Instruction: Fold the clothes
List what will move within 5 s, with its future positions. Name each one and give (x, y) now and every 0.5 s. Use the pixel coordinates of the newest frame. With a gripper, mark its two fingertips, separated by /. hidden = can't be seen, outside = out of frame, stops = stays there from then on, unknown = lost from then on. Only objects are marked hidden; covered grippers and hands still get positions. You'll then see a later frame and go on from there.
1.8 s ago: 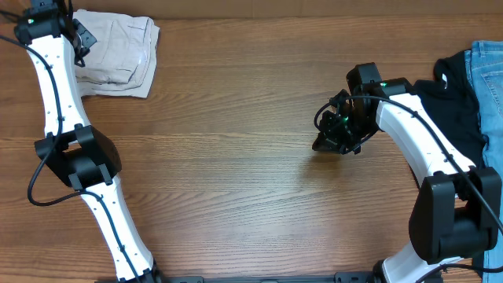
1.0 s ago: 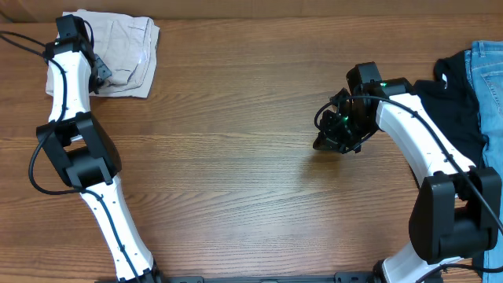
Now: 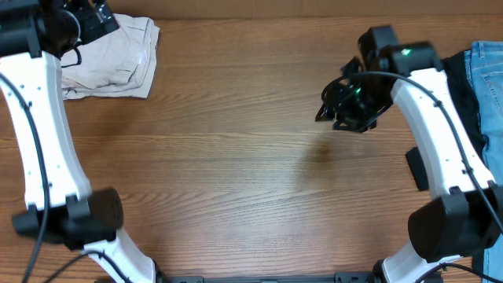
robot's left gripper: (73, 37)/(113, 16) (99, 51)/(152, 39) (69, 138)/(133, 128) (64, 226)/(127, 220) (113, 192)/(161, 180) stops
robot's right gripper: (318, 120)/(335, 127) (346, 115)/(390, 125) (379, 188)/(425, 187) (400, 202)/(450, 202) (416, 206)/(469, 209) (416, 206)/(469, 209) (417, 205)/(470, 209) (431, 186)/(489, 193) (372, 161)/(417, 158) (346, 170)/(386, 156) (348, 166)/(389, 150)

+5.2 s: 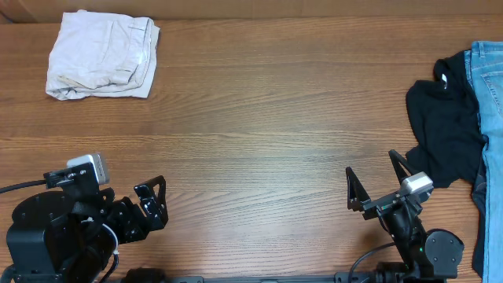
robot's left gripper: (115, 193)/(162, 180) (115, 193)/(162, 180) (115, 193)/(162, 180) (115, 193)/(162, 180) (115, 193)/(162, 180) (114, 187)/(162, 174) (142, 153)/(184, 160) (144, 165)/(185, 167) (138, 165)/(180, 167) stops
robot's right gripper: (348, 168)/(388, 152) (351, 164)/(393, 150) (365, 155)/(405, 153) (366, 157)/(406, 159) stops

